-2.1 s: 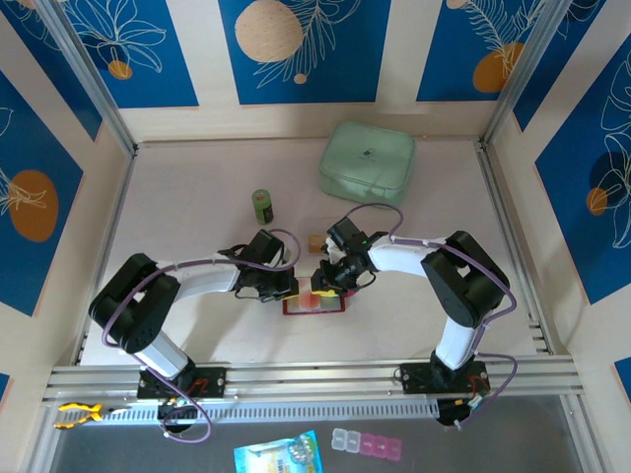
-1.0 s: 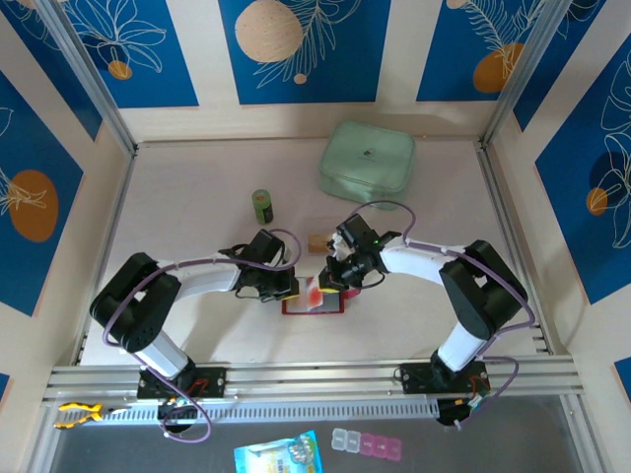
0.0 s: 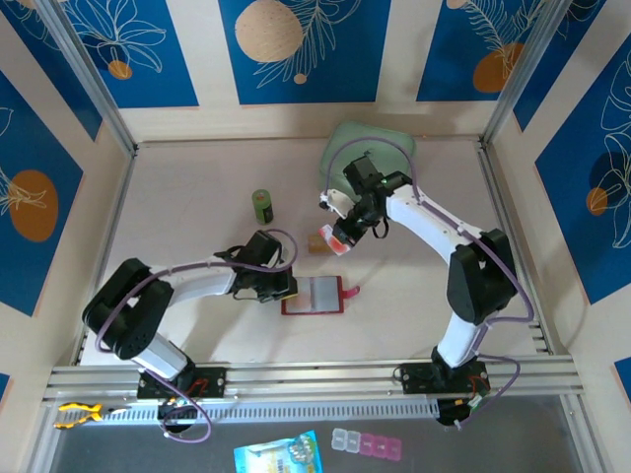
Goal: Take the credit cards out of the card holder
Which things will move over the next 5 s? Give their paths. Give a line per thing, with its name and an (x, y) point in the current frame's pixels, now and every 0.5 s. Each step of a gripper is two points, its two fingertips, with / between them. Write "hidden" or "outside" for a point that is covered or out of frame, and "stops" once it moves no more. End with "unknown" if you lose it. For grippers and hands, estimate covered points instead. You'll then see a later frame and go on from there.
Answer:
white card with red circles: (334, 239) (330, 221) (327, 220) (326, 224) stops
robot's left gripper: (296, 293)/(296, 293) (286, 285)/(287, 285) (275, 285)/(275, 285) (273, 286)/(274, 286) (274, 286)/(274, 286) (273, 289)/(274, 288) (273, 289)/(274, 289) (275, 289)/(275, 289) (280, 294)/(280, 293) (283, 298)/(284, 298) (283, 299)/(284, 298)
robot's right gripper: (339, 238)/(339, 238) (333, 213)/(333, 212) (333, 220)/(333, 219) (332, 215)/(333, 211) (333, 213)/(335, 208) (328, 217)/(330, 211) (327, 218)/(329, 212) (323, 210)/(327, 205) (318, 245)/(321, 244) (317, 268)/(319, 268) (301, 284)/(308, 285)

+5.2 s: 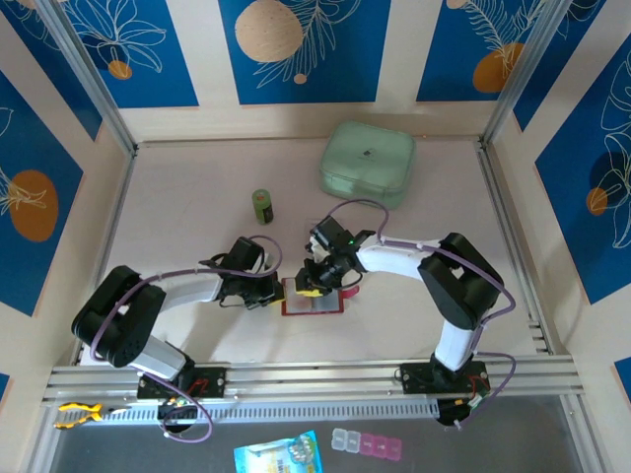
robot's left gripper: (283, 299)/(284, 298) (283, 299)/(284, 298) (283, 299)/(284, 299) (283, 299)/(283, 299) (287, 289)/(288, 289) (296, 293)/(298, 292) (304, 287)/(306, 286) (321, 286)/(323, 285) (326, 286)/(328, 285) (307, 280)/(309, 279) (289, 292)/(289, 292)
robot's right gripper: (299, 291)/(306, 292) (297, 294)/(305, 296) (302, 293)/(311, 295) (311, 293)/(319, 295) (312, 294)/(319, 296) (312, 295)/(319, 296) (315, 283)/(322, 285) (338, 271)/(345, 273) (342, 272)/(349, 275) (328, 284)/(334, 286) (312, 292)/(317, 293)

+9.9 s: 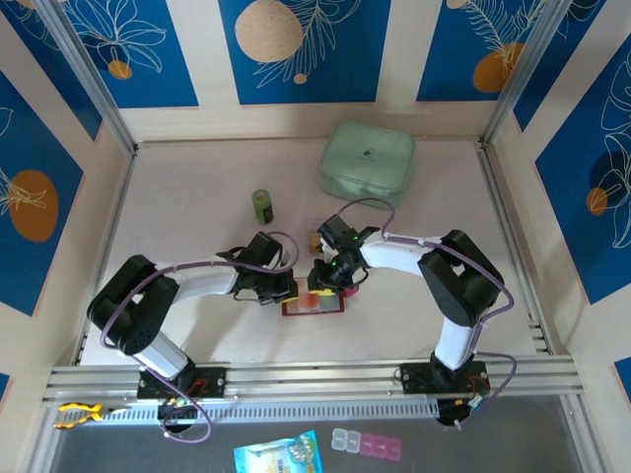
white card with red circles: (308, 295) (308, 295) (307, 295) (307, 295) (316, 291) (324, 283) (327, 257) (331, 231) (331, 220) stops
robot's left gripper: (296, 297)/(297, 296) (296, 297)/(297, 297) (296, 297)/(296, 297) (296, 297)/(296, 297) (295, 297)/(296, 297) (296, 297)/(296, 296) (296, 297)/(296, 297) (295, 297)/(296, 297) (291, 295)/(292, 294) (282, 286)/(284, 285) (273, 289)/(274, 288)
robot's right gripper: (313, 291)/(321, 292) (311, 291)/(319, 293) (312, 292)/(317, 294) (314, 293)/(316, 294) (317, 289)/(318, 289) (333, 279)/(334, 279) (343, 250)/(343, 250) (341, 223)/(341, 222) (336, 216)/(336, 216) stops

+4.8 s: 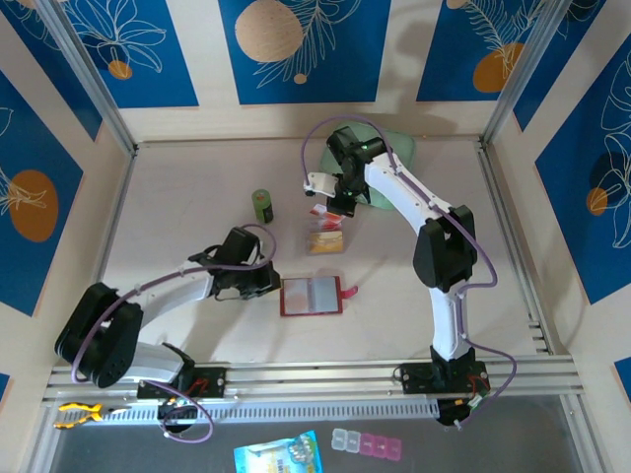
robot's right gripper: (334, 211)/(334, 210) (334, 218)/(334, 218) (333, 218)/(334, 214) (329, 217)/(331, 214) (320, 253)/(321, 253) (308, 278)/(309, 279) (297, 290)/(304, 292) (291, 293)/(299, 294) (295, 296)/(303, 297) (304, 294)/(311, 295) (302, 292)/(309, 293)

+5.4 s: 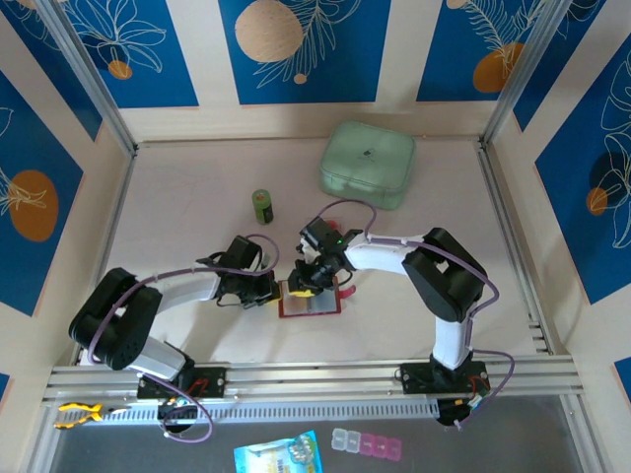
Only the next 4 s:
robot's left gripper: (279, 298)/(279, 298) (279, 298)/(279, 298) (279, 291)/(280, 290) (291, 288)/(296, 285) (293, 295)/(299, 292) (299, 292)/(303, 290) (308, 287)/(317, 282) (322, 288)/(334, 283) (322, 287)/(333, 282)
robot's right gripper: (292, 291)/(298, 293) (301, 294)/(307, 295) (309, 292)/(314, 294) (310, 291)/(315, 293) (310, 291)/(315, 293) (311, 290)/(316, 292) (328, 268)/(334, 271) (348, 263)/(355, 267) (345, 273)/(351, 276)

